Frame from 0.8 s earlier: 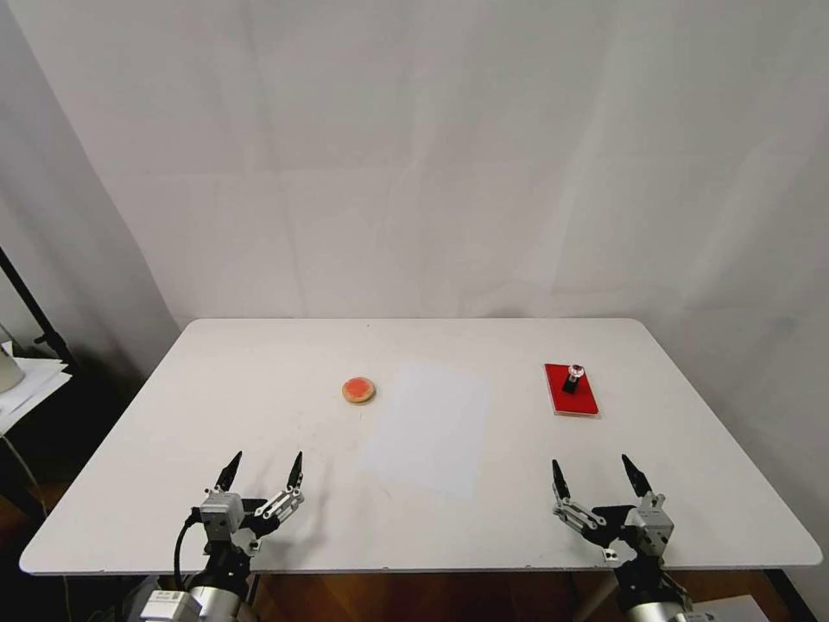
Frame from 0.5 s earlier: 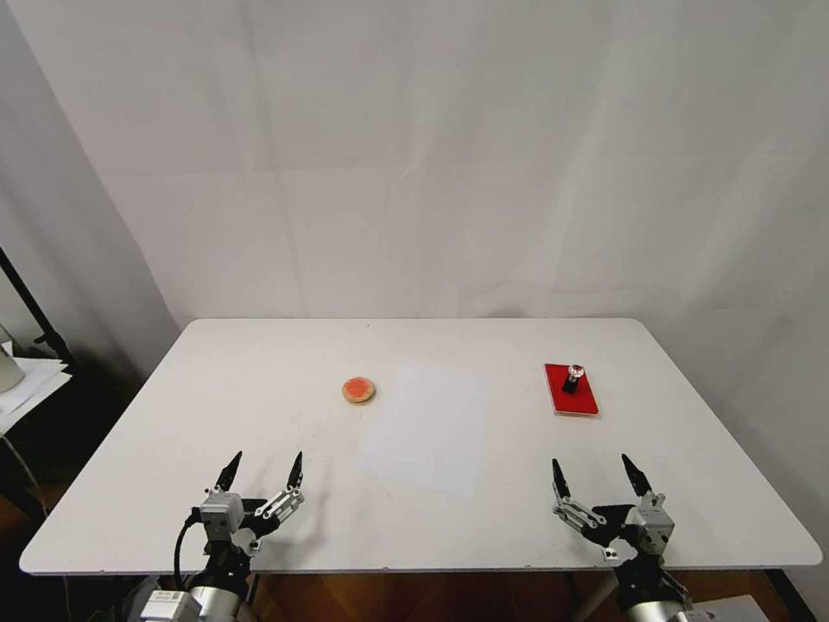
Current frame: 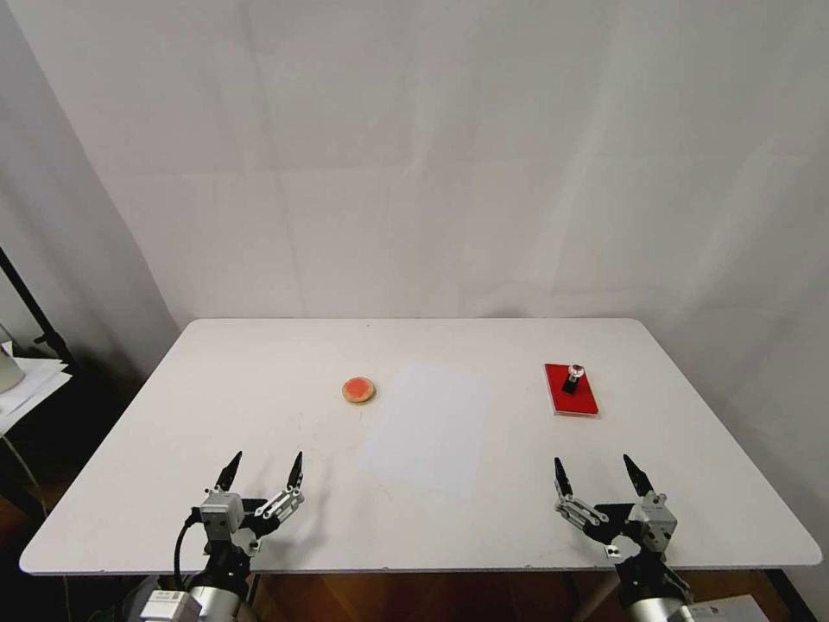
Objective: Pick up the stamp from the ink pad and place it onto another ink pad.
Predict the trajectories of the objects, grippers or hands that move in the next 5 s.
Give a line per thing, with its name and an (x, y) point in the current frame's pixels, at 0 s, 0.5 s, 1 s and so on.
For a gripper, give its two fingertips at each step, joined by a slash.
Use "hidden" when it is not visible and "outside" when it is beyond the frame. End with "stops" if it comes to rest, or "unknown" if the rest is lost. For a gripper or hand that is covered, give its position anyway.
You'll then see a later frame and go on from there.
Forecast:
small black and silver stamp: (573, 380) (573, 380) (573, 380) (573, 380) (573, 377) (573, 374) (569, 365) (490, 381) (428, 393) (430, 398) (397, 388)
robot's right gripper: (628, 455)/(561, 457) (640, 409)/(578, 408) (602, 370)/(552, 370) (606, 373)/(562, 370) (588, 369)/(568, 367) (578, 369)/(573, 369) (569, 352)/(563, 352) (438, 354)/(433, 356) (423, 384)/(419, 386) (424, 391)/(420, 394) (381, 343)/(377, 346)

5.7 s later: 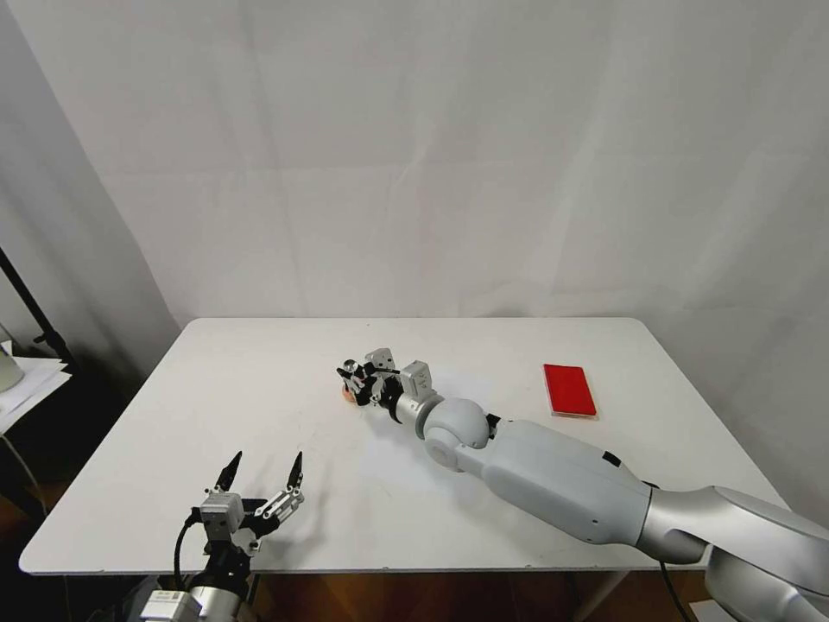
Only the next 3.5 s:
robot's right gripper: (344, 363)/(340, 365) (348, 366)/(344, 368) (350, 369)/(345, 371) (352, 370)/(340, 376) (368, 362)/(333, 378) (391, 375)/(350, 405) (536, 373)/(483, 400) (659, 446)/(591, 444)

